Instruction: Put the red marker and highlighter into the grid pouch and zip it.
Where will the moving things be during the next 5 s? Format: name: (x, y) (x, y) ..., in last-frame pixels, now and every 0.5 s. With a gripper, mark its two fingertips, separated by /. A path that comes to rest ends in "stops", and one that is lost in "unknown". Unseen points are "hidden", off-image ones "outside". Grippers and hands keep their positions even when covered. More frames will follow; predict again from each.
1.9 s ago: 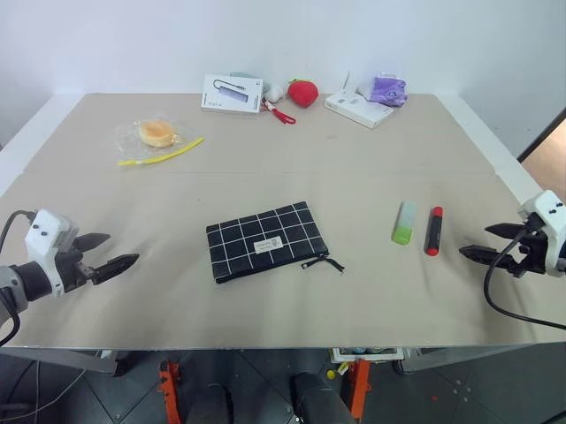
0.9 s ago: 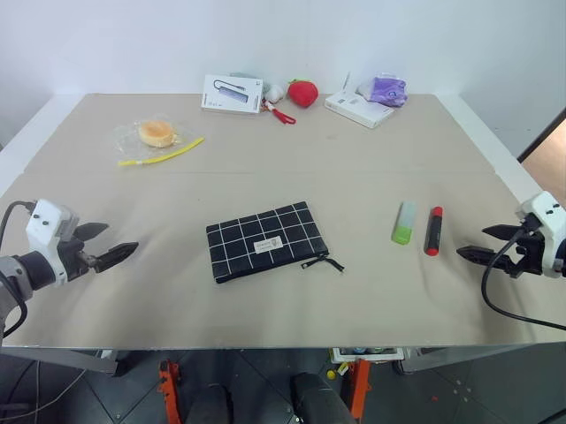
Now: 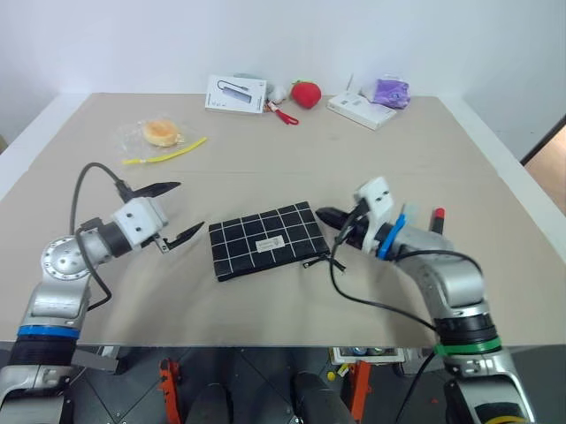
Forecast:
black grid pouch: (269, 240) (273, 243) (275, 242) (274, 241) (274, 239) (275, 237) (275, 235) (276, 235) (277, 235) (278, 233) (280, 231)
red and black marker: (436, 232) (437, 235) (436, 235) (436, 235) (435, 235) (437, 237) (440, 238) (442, 239) (444, 240) (450, 243) (453, 245)
green highlighter: (407, 223) (408, 226) (407, 226) (407, 227) (406, 227) (408, 229) (409, 230) (412, 230) (414, 231) (419, 234) (423, 235)
left gripper: (204, 222)/(181, 184) (216, 235)/(209, 260) (232, 243)/(226, 272) (249, 246)/(243, 264) (263, 248)/(258, 255) (264, 247)/(261, 252) (265, 247)/(262, 251) (264, 246)/(262, 251) (266, 246)/(263, 250) (268, 243)/(265, 248) (269, 241)/(267, 246)
right gripper: (316, 212)/(322, 210) (313, 230)/(317, 228) (313, 234)/(317, 232) (312, 234)/(317, 232) (312, 235)/(316, 232) (323, 232)/(342, 224) (328, 244)/(356, 238) (329, 253)/(338, 250) (300, 261)/(304, 257) (280, 259)/(283, 255) (341, 214)/(365, 210)

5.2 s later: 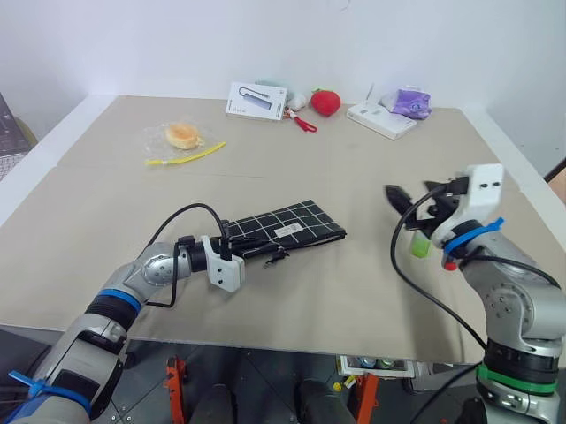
black grid pouch: (280, 231) (289, 229) (292, 225) (294, 220) (300, 220) (307, 220) (307, 221) (308, 223) (310, 224) (315, 221) (314, 219)
red and black marker: (454, 246) (456, 246) (456, 217) (455, 181) (373, 226) (371, 231) (368, 226) (355, 227) (332, 224) (338, 218) (338, 216)
left gripper: (270, 240)/(267, 246) (279, 239)/(276, 244) (281, 235)/(279, 239) (285, 231)/(283, 234) (290, 229)/(288, 232) (296, 225)/(294, 229) (297, 226)/(295, 229) (298, 228)/(296, 231) (302, 231)/(301, 233) (302, 224)/(301, 222) (302, 223)/(300, 221)
right gripper: (386, 185)/(424, 182) (440, 221)/(471, 225) (445, 211)/(465, 212) (449, 192)/(461, 188) (377, 237)/(384, 224) (375, 241)/(381, 227) (375, 237)/(381, 222) (361, 236)/(365, 222) (333, 233)/(334, 212) (357, 228)/(365, 187) (408, 234)/(442, 232)

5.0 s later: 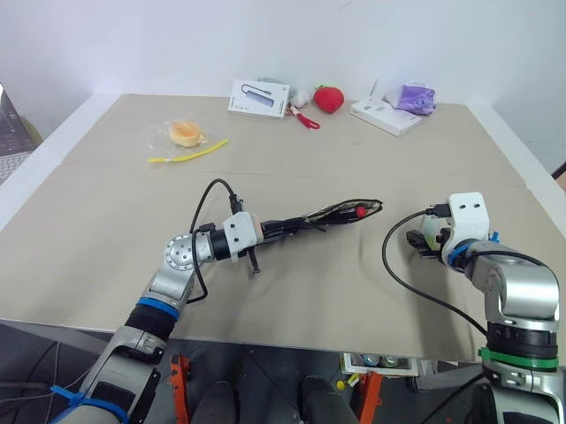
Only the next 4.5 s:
black grid pouch: (314, 219) (318, 219) (319, 221) (319, 222) (319, 221) (322, 220) (322, 220) (322, 219) (322, 219) (313, 232)
green highlighter: (431, 233) (429, 199) (404, 205) (371, 222) (344, 218) (340, 216) (339, 218) hidden hidden hidden
left gripper: (302, 223)/(300, 221) (304, 223)/(303, 220) (306, 223)/(304, 220) (306, 223)/(304, 221) (306, 223)/(304, 221) (308, 223)/(306, 220) (308, 223)/(306, 220) (309, 223)/(307, 220) (309, 223)/(307, 220) (308, 244)/(300, 231)
right gripper: (408, 234)/(442, 232) (417, 210)/(440, 201) (404, 219)/(414, 202) (370, 233)/(372, 213) (337, 227)/(338, 199) (330, 230)/(330, 179) (314, 244)/(315, 208) (327, 225)/(326, 216) (379, 209)/(380, 205) (402, 202)/(412, 185)

